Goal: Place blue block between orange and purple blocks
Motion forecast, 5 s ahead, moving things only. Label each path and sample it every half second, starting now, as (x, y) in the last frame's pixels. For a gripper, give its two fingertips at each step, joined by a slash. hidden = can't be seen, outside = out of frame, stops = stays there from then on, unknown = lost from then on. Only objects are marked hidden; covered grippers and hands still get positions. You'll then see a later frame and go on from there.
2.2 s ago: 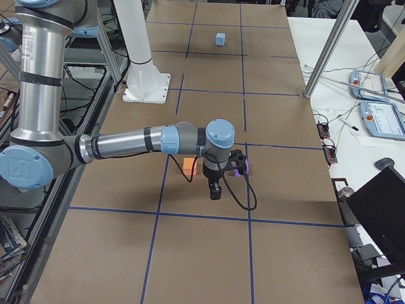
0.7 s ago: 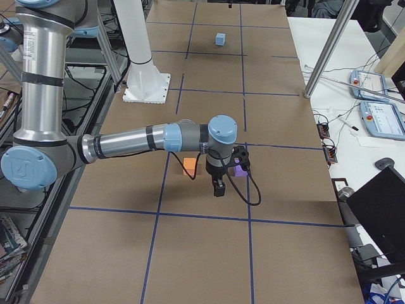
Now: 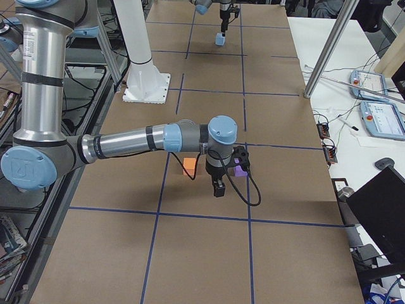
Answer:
light blue block: (220, 39) (220, 40) (220, 40) (220, 45) (221, 57) (221, 70) (217, 84) (216, 85) (216, 86) (215, 86) hidden
robot's left gripper: (227, 32)/(224, 38) (223, 35)/(221, 41) (221, 39)/(218, 45) (221, 41)/(220, 45) (228, 47)/(228, 52) (220, 68)/(220, 73) (215, 83)/(215, 88) (214, 83)/(214, 90) (221, 70)/(220, 78) (231, 45)/(228, 53) (236, 14)/(232, 21)
robot's right gripper: (211, 174)/(217, 194) (211, 175)/(216, 195) (211, 175)/(216, 195) (211, 175)/(216, 195) (211, 175)/(216, 195) (211, 175)/(216, 196) (210, 176)/(216, 196) (210, 176)/(215, 197) (211, 175)/(216, 196) (223, 162)/(229, 182) (235, 128)/(241, 144)

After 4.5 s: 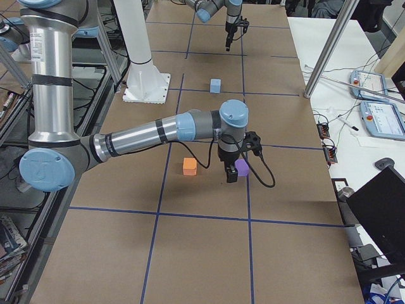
light blue block: (215, 86) hidden hidden (215, 86) (215, 86) (215, 86) (215, 86) (215, 87) (219, 102) (223, 117) (223, 133)
robot's left gripper: (231, 44)/(228, 52) (236, 14)/(232, 20) outside/(225, 0) outside stops
robot's right gripper: (223, 162)/(229, 181) (235, 127)/(241, 143) (231, 92)/(233, 105) (224, 75)/(224, 85) (224, 73)/(223, 82) (222, 78)/(221, 87) (214, 84)/(213, 93) (214, 85)/(213, 92) (223, 85)/(223, 91) (225, 105)/(226, 112) (219, 132)/(221, 140)

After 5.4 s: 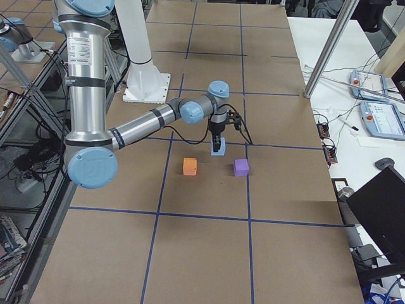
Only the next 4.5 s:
light blue block: (218, 146) (217, 153) (216, 159) (215, 165) hidden hidden hidden hidden hidden hidden
robot's right gripper: (214, 144)/(216, 152) (213, 150)/(213, 159) (216, 158)/(216, 168) (212, 161)/(213, 171) (214, 155)/(215, 171) (218, 173)/(221, 192) (209, 183)/(211, 204) stops

